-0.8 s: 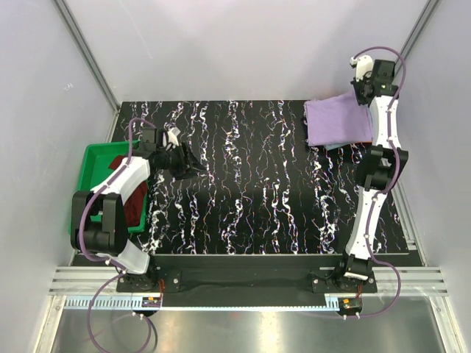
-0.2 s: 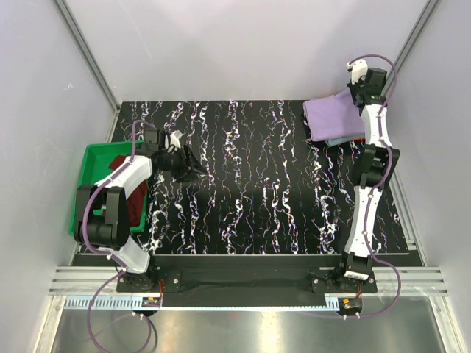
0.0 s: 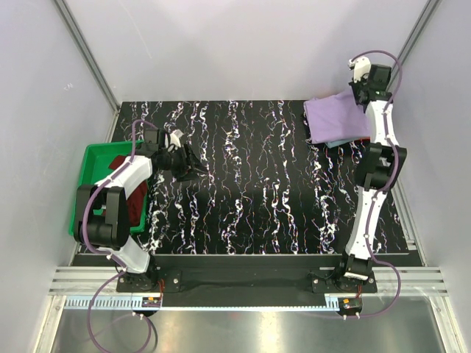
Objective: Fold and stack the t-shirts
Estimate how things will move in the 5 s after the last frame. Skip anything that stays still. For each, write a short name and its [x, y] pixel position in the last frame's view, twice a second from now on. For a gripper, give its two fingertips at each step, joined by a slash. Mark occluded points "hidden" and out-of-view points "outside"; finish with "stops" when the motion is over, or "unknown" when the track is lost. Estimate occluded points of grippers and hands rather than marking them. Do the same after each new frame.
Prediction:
purple t-shirt: [339, 117] [349, 105] [347, 110] [348, 112] [349, 111] [350, 111] [352, 111] [352, 115] stops
robot's left gripper: [199, 176]/[207, 171] [200, 175]/[208, 169] [201, 177]/[209, 171] [199, 170]/[208, 164] [197, 164]/[207, 160] [198, 165]/[207, 160] [199, 164]/[207, 159] [200, 166]/[208, 160] stops
robot's right gripper: [359, 95]/[359, 95] [369, 77]/[369, 77] [356, 99]/[372, 94] [341, 90]/[352, 86] [324, 116]/[335, 112] [318, 125]/[327, 120] [324, 127]/[324, 127] [332, 126]/[332, 126] [325, 140]/[332, 136] [314, 139]/[314, 139] [317, 132]/[317, 132]

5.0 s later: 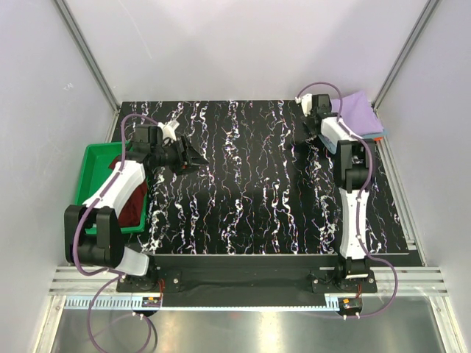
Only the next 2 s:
robot's left gripper: [199, 168]/[208, 163] [198, 168]/[207, 163] [184, 142]/[201, 140] [178, 159]/[194, 163] [176, 170]/[191, 177]
robot's right gripper: [317, 131]/[317, 131] [318, 123]/[318, 123] [273, 116]/[295, 110] [289, 154]/[310, 157] [296, 165]/[316, 169]

